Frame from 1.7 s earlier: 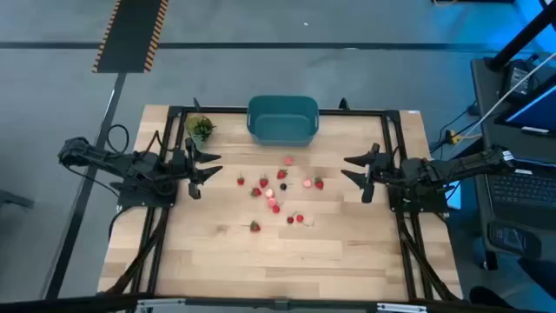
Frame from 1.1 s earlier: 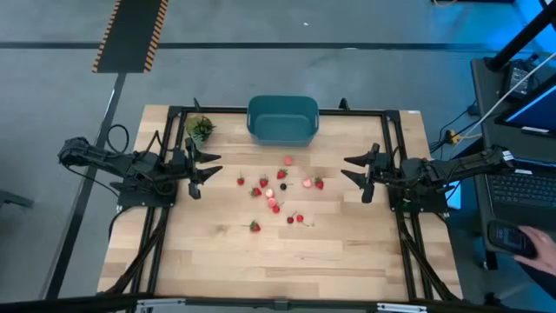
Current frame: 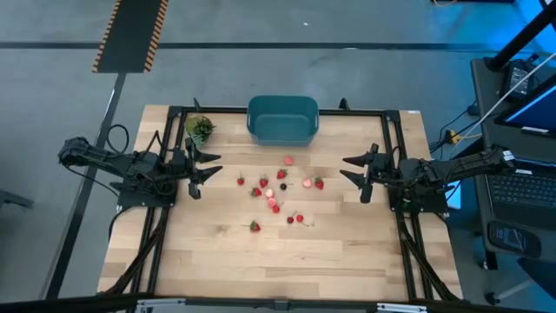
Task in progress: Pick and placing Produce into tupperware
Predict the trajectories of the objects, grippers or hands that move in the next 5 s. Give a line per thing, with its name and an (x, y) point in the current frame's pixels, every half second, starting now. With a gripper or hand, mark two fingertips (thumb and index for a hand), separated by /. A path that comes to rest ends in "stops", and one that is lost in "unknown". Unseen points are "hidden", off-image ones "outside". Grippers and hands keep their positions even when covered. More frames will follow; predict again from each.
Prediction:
robot's left gripper: (222, 158)/(223, 167) (222, 157)/(223, 167) (222, 157)/(223, 166) (218, 146)/(221, 155) (208, 127)/(214, 139) (210, 129)/(216, 141) (227, 143)/(231, 156) (238, 155)/(244, 167) (245, 142)/(252, 153) (248, 159)/(253, 171) (250, 170)/(255, 182)
robot's right gripper: (340, 171)/(343, 160) (340, 170)/(343, 159) (341, 168)/(343, 157) (341, 161)/(344, 150) (344, 147)/(348, 136) (334, 155)/(341, 138) (329, 173)/(335, 158) (327, 174)/(334, 161) (325, 179)/(331, 166) (324, 179)/(330, 166) (322, 186)/(328, 173)

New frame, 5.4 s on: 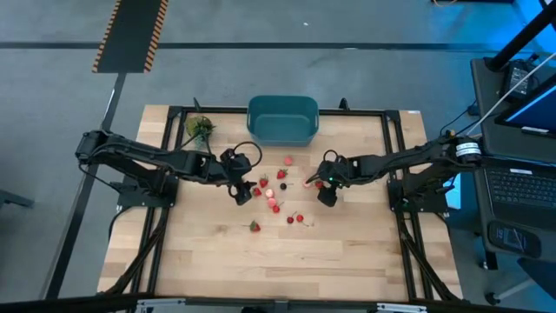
red strawberry: (319, 183) (319, 183) (316, 180) (313, 176) (307, 178) (304, 171) (297, 152) (286, 128) (281, 125) hidden hidden
robot's left gripper: (251, 171)/(256, 183) (251, 168)/(257, 180) (252, 168)/(257, 180) (252, 168)/(257, 180) (252, 168)/(257, 180) (251, 166)/(257, 179) (243, 156)/(251, 168) (239, 145)/(248, 156) stops
robot's right gripper: (319, 189)/(325, 176) (317, 191)/(323, 179) (318, 188)/(321, 182) (311, 180)/(312, 173) (305, 190)/(301, 182) (301, 180)/(299, 170) (292, 151)/(293, 142) (283, 127)/(286, 120) (278, 129)/(281, 123) stops

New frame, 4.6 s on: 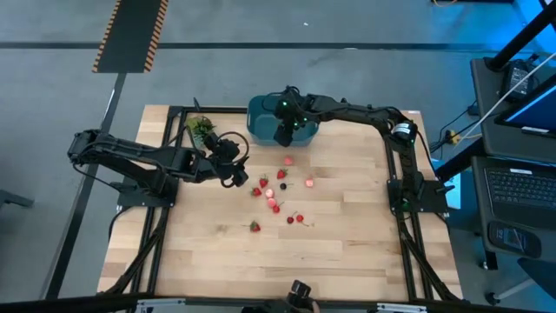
robot's left gripper: (239, 145)/(248, 156) (239, 145)/(248, 156) (240, 146)/(249, 158) (240, 147)/(248, 158) (240, 147)/(248, 158) (240, 151)/(248, 163) (243, 167)/(250, 178) (253, 167)/(258, 179) stops
robot's right gripper: (278, 132)/(283, 124) (278, 133)/(283, 122) (291, 154)/(293, 141) (315, 171)/(317, 157) (315, 185)/(317, 171) (316, 188)/(318, 175) (316, 187)/(318, 175) (317, 189)/(318, 177) (317, 188)/(321, 178) (310, 187)/(315, 176) (306, 189)/(310, 178)

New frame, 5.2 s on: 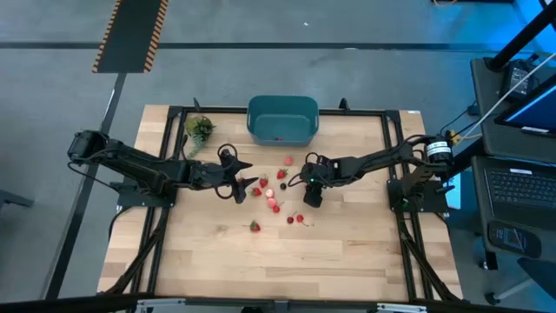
small pink fruit: hidden hidden hidden (317, 163) (325, 164) (330, 158) (333, 147) (334, 141) (332, 138) (323, 141) (320, 140)
hand on the left: outside outside outside outside (9, 167)/(17, 169) (18, 175)/(26, 178) (19, 175)/(28, 177) outside outside outside outside
robot's right gripper: (306, 187)/(309, 179) (302, 181)/(304, 176) (301, 169)/(302, 164) (314, 167)/(316, 160) (322, 167)/(324, 161) (325, 160)/(327, 154) (328, 148)/(331, 143) (330, 143)/(333, 138) (326, 139)/(329, 134) (318, 144)/(321, 140) (315, 141)/(318, 136)

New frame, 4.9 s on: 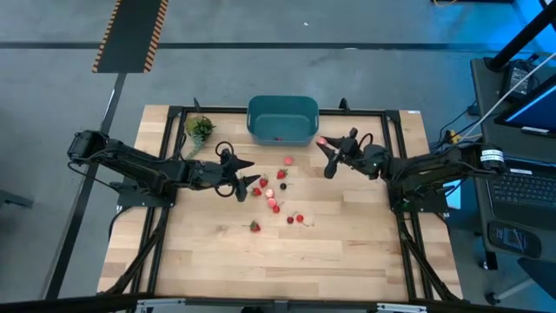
small pink fruit: (321, 141) (317, 138) (314, 136) (314, 134) (313, 132) (307, 130) (297, 126) (294, 120) (295, 113) (281, 113) (271, 117)
robot's right gripper: (317, 142)/(320, 137) (313, 140)/(316, 135) (310, 138)/(313, 133) (309, 135)/(313, 130) (308, 135)/(311, 130) (305, 132)/(308, 127) (292, 131)/(294, 125) (289, 119)/(293, 114) (291, 115)/(294, 110) (274, 110)/(277, 105) (267, 124)/(269, 119)

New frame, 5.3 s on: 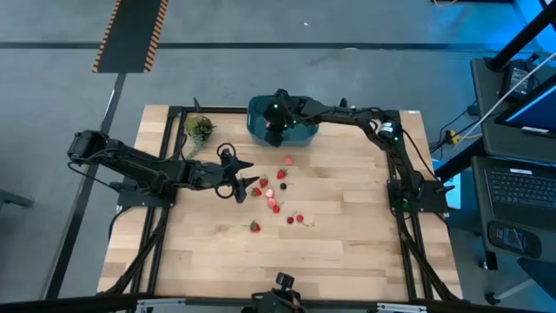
robot's left gripper: (254, 165)/(259, 177) (254, 165)/(259, 177) (254, 165)/(259, 177) (254, 165)/(259, 177) (254, 165)/(259, 177) (254, 165)/(259, 176) (255, 164)/(260, 175) (256, 164)/(261, 174) (265, 158)/(270, 171) (268, 168)/(272, 180) (274, 182)/(278, 194)
robot's right gripper: (268, 129)/(270, 125) (267, 130)/(270, 125) (264, 129)/(267, 123) (264, 125)/(268, 118) (276, 122)/(280, 113) (288, 128)/(292, 119) (298, 142)/(302, 133) (300, 154)/(303, 145) (301, 162)/(304, 154) stops

